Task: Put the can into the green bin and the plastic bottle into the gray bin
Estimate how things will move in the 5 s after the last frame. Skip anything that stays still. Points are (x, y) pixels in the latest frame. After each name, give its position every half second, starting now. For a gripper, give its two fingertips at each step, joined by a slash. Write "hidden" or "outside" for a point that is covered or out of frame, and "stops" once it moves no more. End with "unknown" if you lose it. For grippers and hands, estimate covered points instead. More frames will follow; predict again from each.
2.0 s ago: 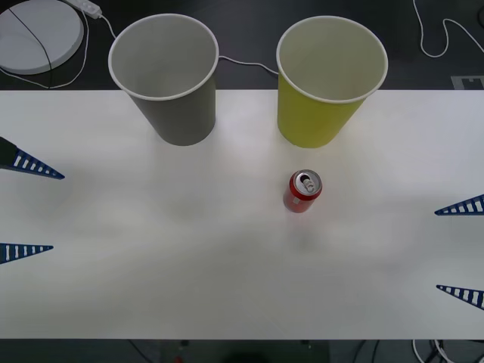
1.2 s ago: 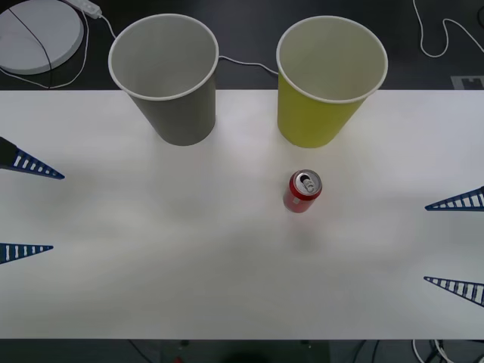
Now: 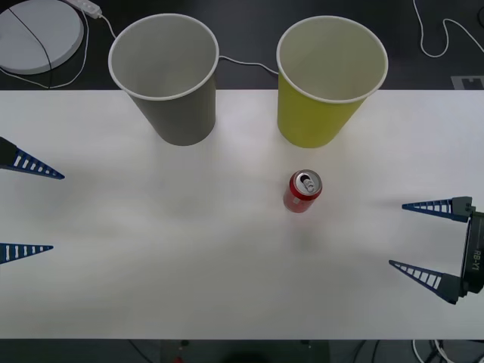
red soda can: (302, 191) (302, 191) (302, 191) (302, 191) (302, 191) (302, 191) (302, 191) (304, 192) (311, 195) (320, 198) (341, 202)
robot's right gripper: (396, 267)/(408, 216) (371, 264)/(386, 220) (345, 252)/(365, 213) (324, 241)/(347, 205) (304, 229)/(328, 196) (289, 216)/(314, 185) (279, 209)/(305, 179) (285, 203)/(301, 184) (293, 199)/(299, 190) (310, 208)/(315, 199) (329, 211)/(334, 202)

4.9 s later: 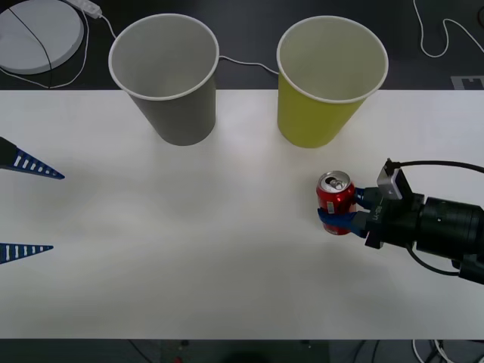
red soda can: (337, 203) (366, 198) (411, 164) (442, 114) (430, 68) (390, 33) hidden hidden hidden hidden hidden
robot's right gripper: (326, 212)/(331, 202) (354, 207)/(359, 198) (397, 175)/(404, 167) (437, 122)/(446, 114) (417, 74)/(425, 65) (376, 38)/(385, 28) (353, 23)/(362, 13) (350, 31)/outside (358, 45)/outside (384, 87)/(411, 35) (408, 145)/(425, 84)

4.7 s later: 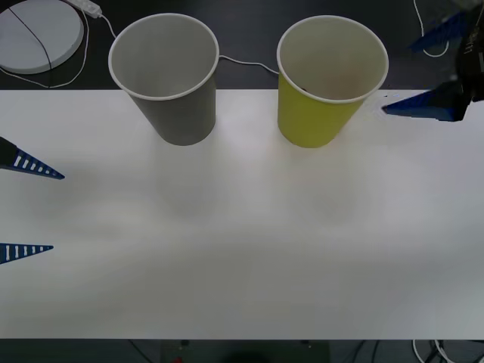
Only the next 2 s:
robot's right gripper: (396, 113)/(420, 56) (418, 172)/(426, 106) (446, 211)/(448, 142) (467, 237)/(466, 169) (472, 264)/(468, 196)

